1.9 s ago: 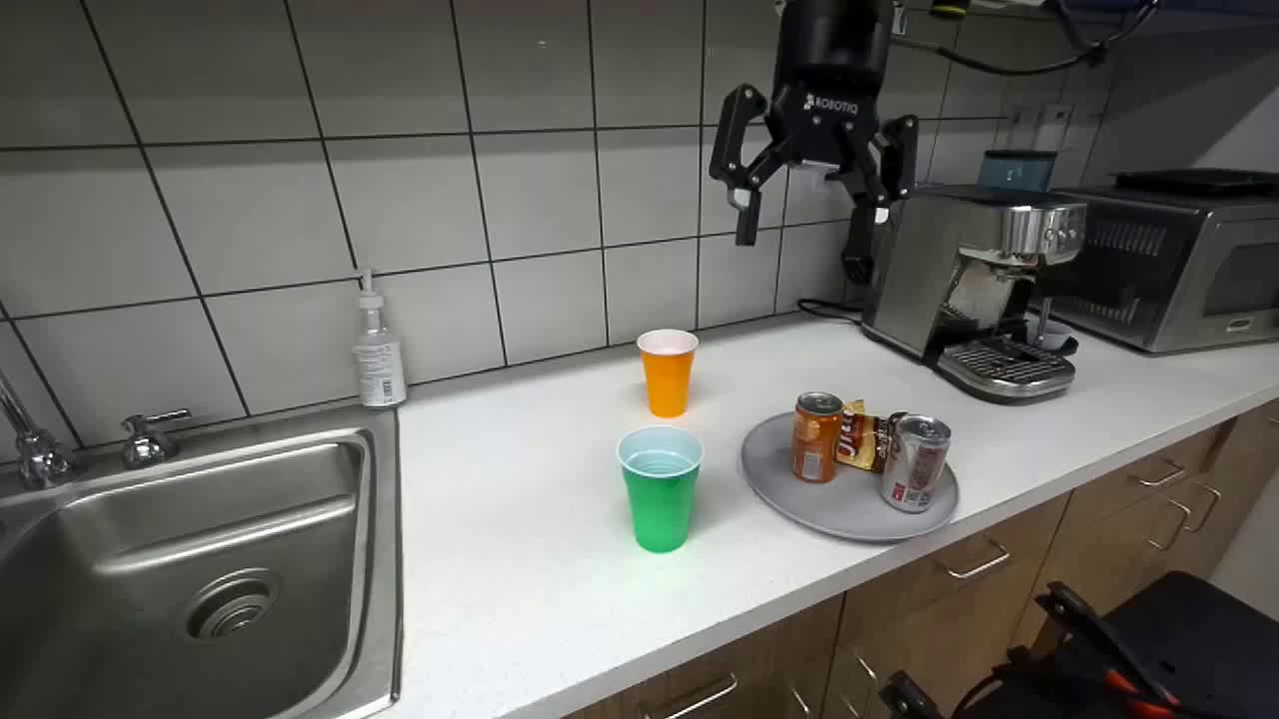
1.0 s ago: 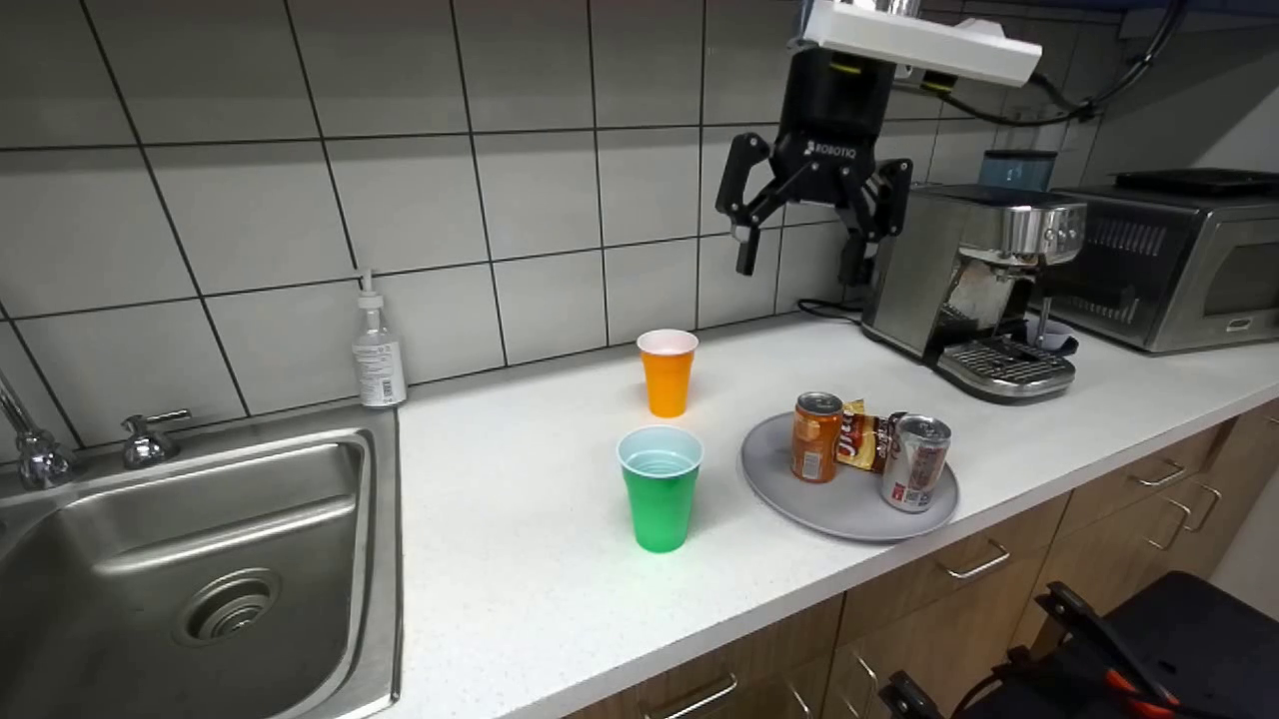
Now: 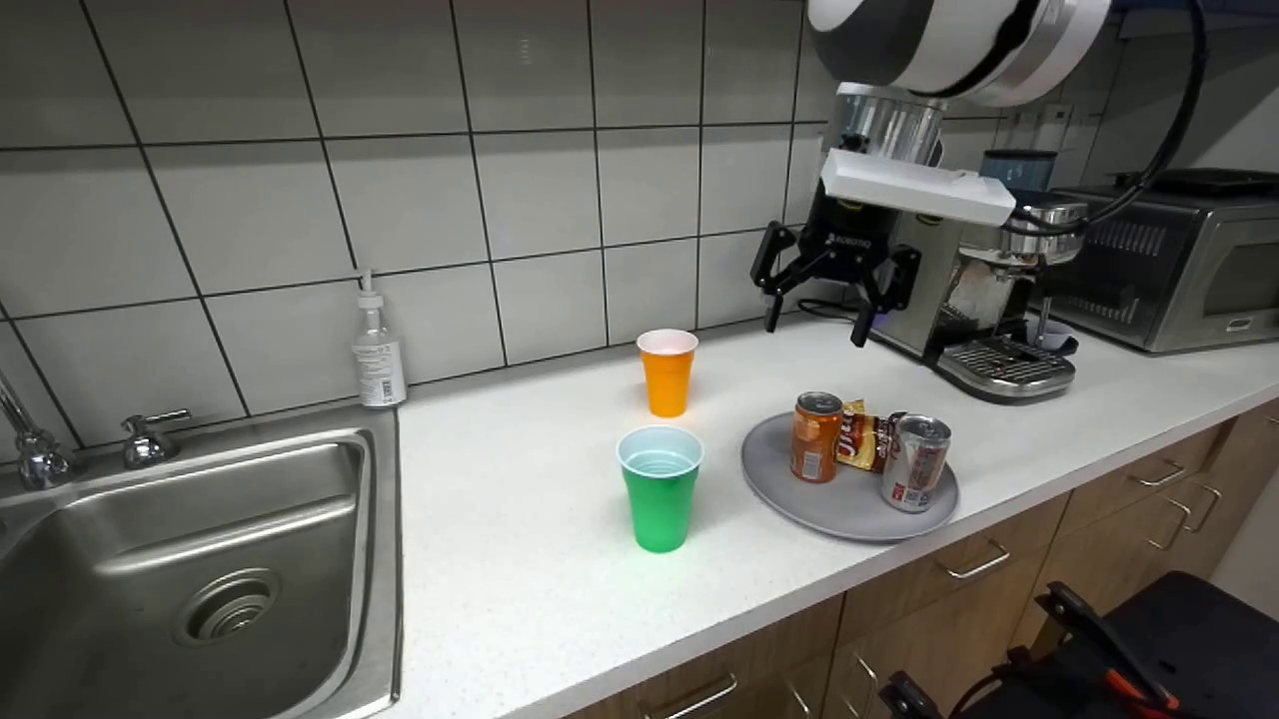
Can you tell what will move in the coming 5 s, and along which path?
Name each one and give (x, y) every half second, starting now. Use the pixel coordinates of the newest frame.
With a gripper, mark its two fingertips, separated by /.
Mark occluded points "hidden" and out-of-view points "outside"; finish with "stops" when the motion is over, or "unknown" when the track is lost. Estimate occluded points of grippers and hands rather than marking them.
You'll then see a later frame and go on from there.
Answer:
orange soda can: (815, 437) (815, 437) (815, 437) (815, 437) (813, 437) (807, 435) (798, 429) (793, 412) (806, 390) (839, 376) (871, 361)
gripper: (853, 342)/(773, 331) (860, 375)/(784, 366) (864, 408)/(791, 404) (862, 421)/(790, 421) (850, 417)/(782, 417) (829, 419)/(784, 419) (822, 417)/(777, 417) (814, 395)/(768, 393) (823, 372)/(777, 367) (857, 361)/(811, 355) (896, 349)/(850, 341)

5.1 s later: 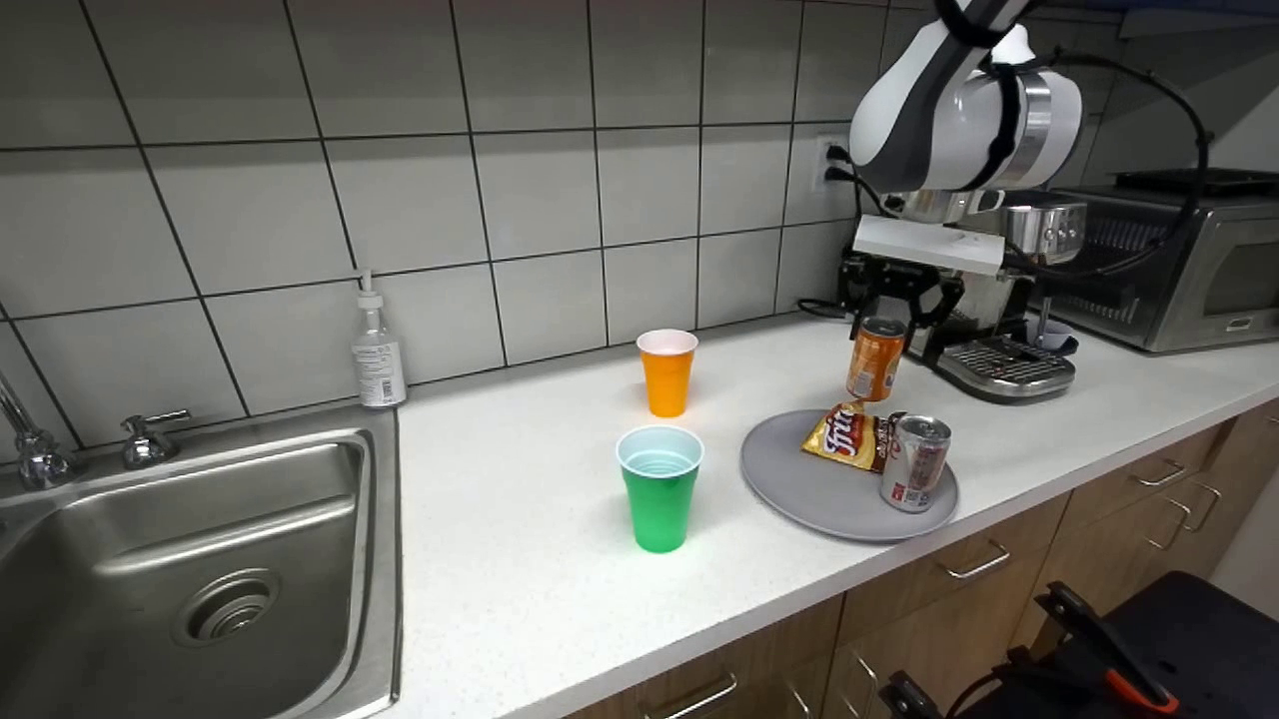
orange soda can: (875, 359) (913, 352) (935, 357) (929, 370) (919, 374) stops
gripper: (902, 348)/(856, 339) (942, 342)/(896, 332) (965, 349)/(919, 338) (955, 362)/(913, 350) (944, 366)/(903, 354) (949, 353)/(890, 337) (928, 340)/(869, 324) (917, 337)/(856, 319) (921, 368)/(855, 349) (901, 392)/(838, 365) (888, 404)/(833, 368)

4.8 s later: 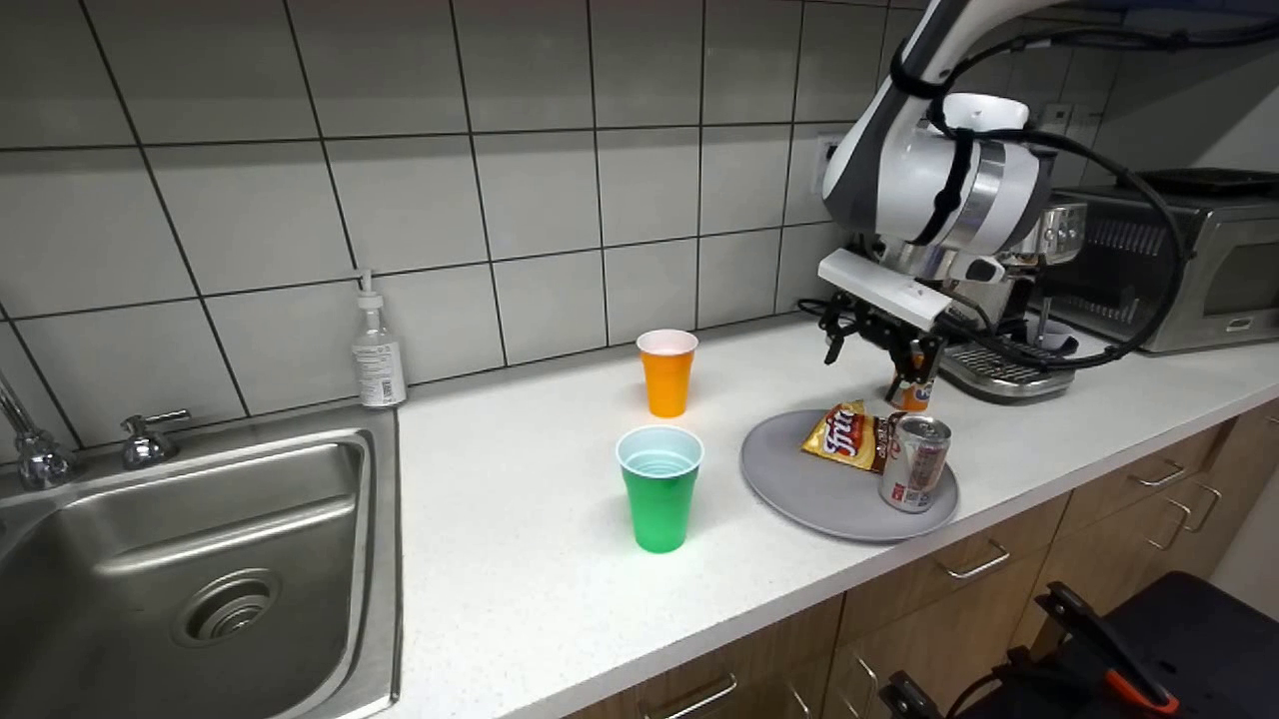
Fritos chip bag: (853, 437) (853, 437) (853, 437) (853, 437) (853, 438) (852, 439) (851, 439) (850, 436) (850, 433) (844, 416) (833, 382)
gripper: (890, 398)/(832, 366) (891, 411)/(838, 374) (896, 428)/(846, 390) (897, 436)/(849, 396) (898, 442)/(851, 402) (898, 443)/(850, 403) (886, 441)/(854, 413) (869, 429)/(864, 425) (865, 425)/(865, 425) (849, 403)/(849, 403) (838, 370)/(838, 369)

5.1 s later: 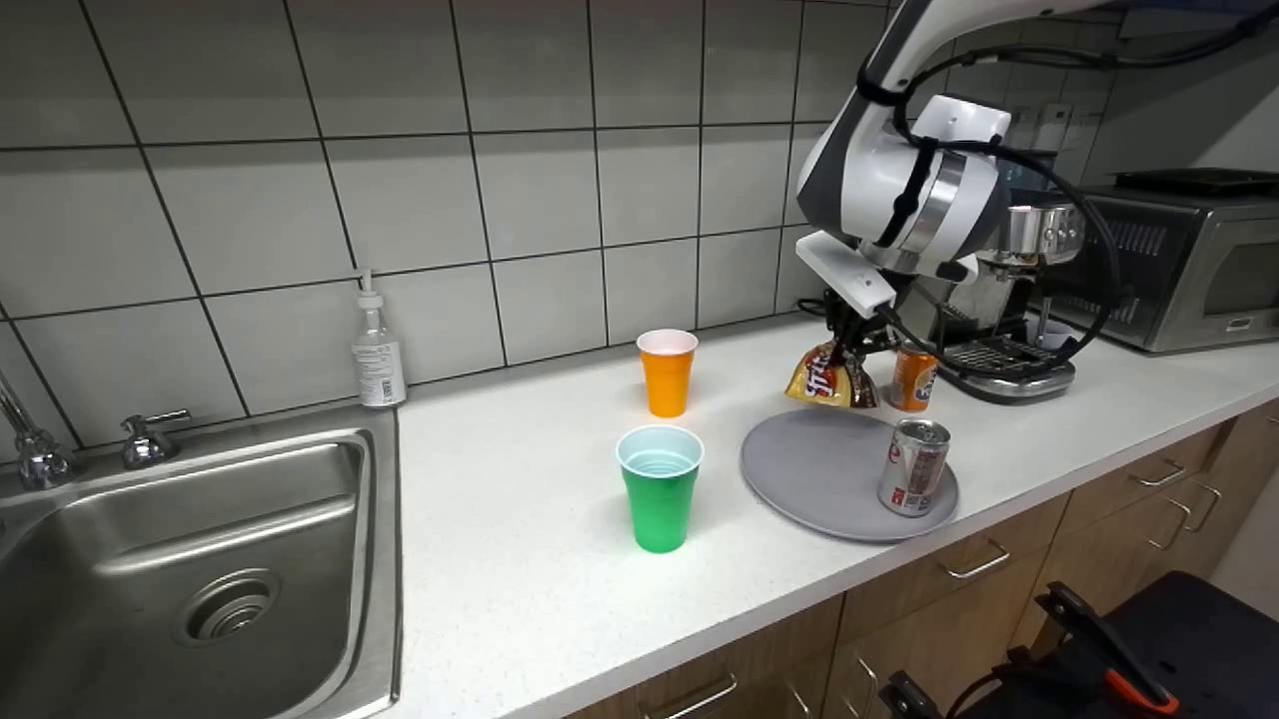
Fritos chip bag: (831, 377) (828, 367) (824, 356) (820, 351) (818, 372) stops
gripper: (837, 365)/(837, 364) (835, 334)/(834, 333) (827, 336)/(827, 335) (822, 339)/(822, 338) (820, 343)/(810, 336) (830, 343)/(798, 319) (830, 340)/(789, 311) (849, 349)/(799, 323) (884, 361)/(824, 338) (911, 373)/(844, 352) (927, 393)/(855, 371)

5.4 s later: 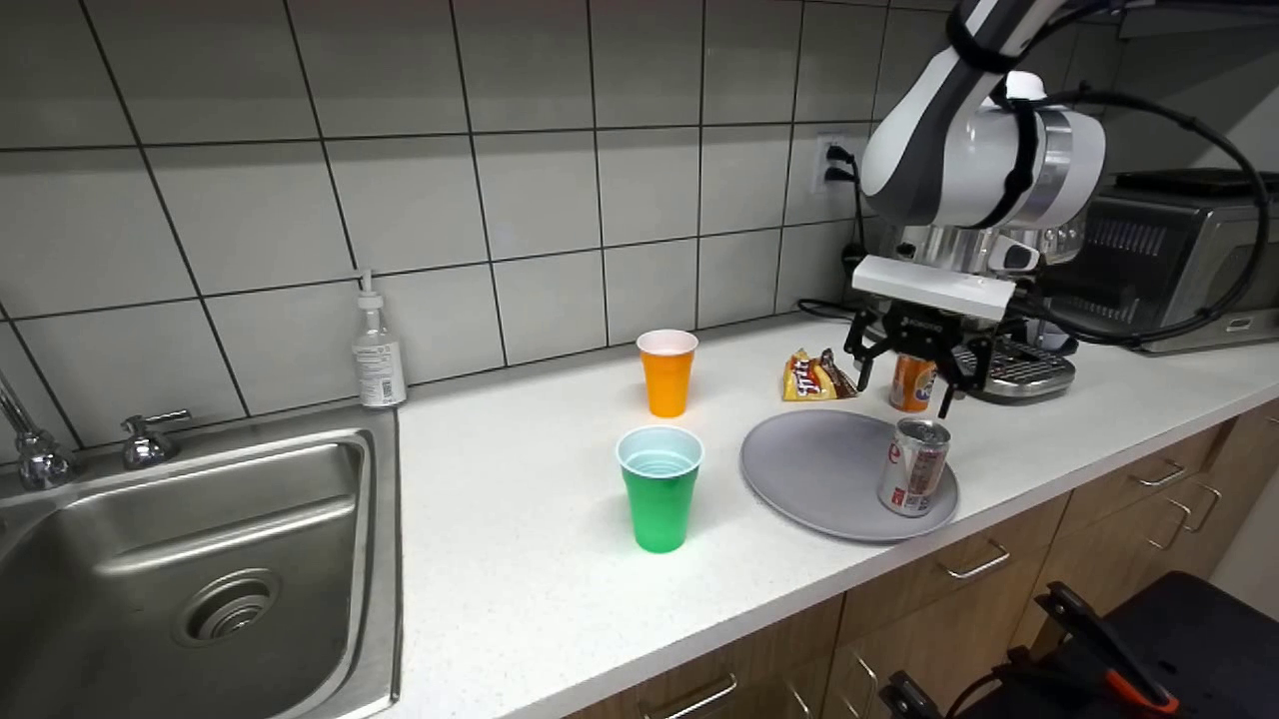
silver soda can: (913, 467) (913, 467) (913, 467) (913, 467) (913, 467) (913, 467) (916, 467) (915, 463) (909, 443) (912, 416) (935, 389)
gripper: (941, 414)/(865, 391) (955, 422)/(876, 399) (972, 433)/(889, 412) (974, 438)/(891, 416) (971, 441)/(887, 421) (971, 447)/(887, 427) (954, 452)/(898, 438) (953, 451)/(897, 437) (943, 427)/(888, 412) (947, 406)/(893, 391) (974, 376)/(921, 360)

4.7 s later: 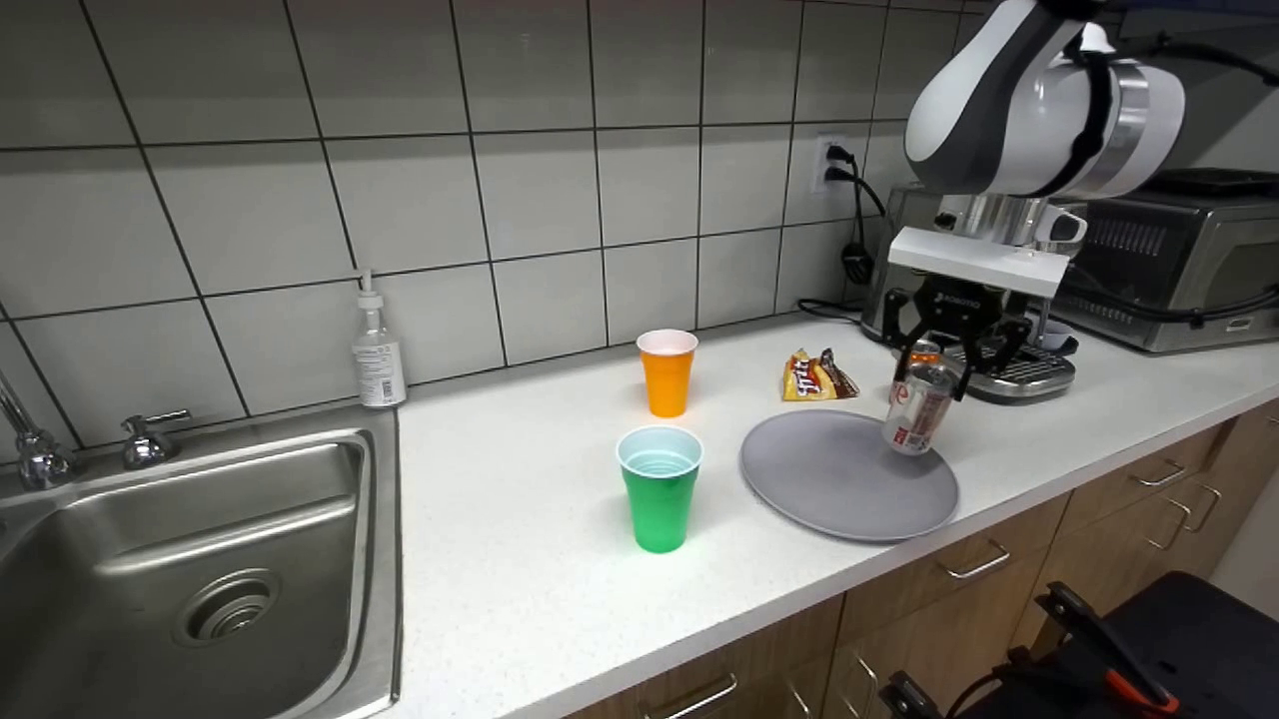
silver soda can: (919, 407) (942, 381) (949, 375) (961, 380) (979, 392) (989, 397) stops
gripper: (956, 397)/(903, 381) (978, 369)/(927, 354) (985, 363)/(935, 349) (993, 368)/(946, 355) (1012, 378)/(964, 367) (1022, 383)/(975, 373) (1037, 372)/(966, 358) (1033, 357)/(962, 343) (1015, 336)/(944, 323) (976, 331)/(906, 320) (926, 332)/(855, 321)

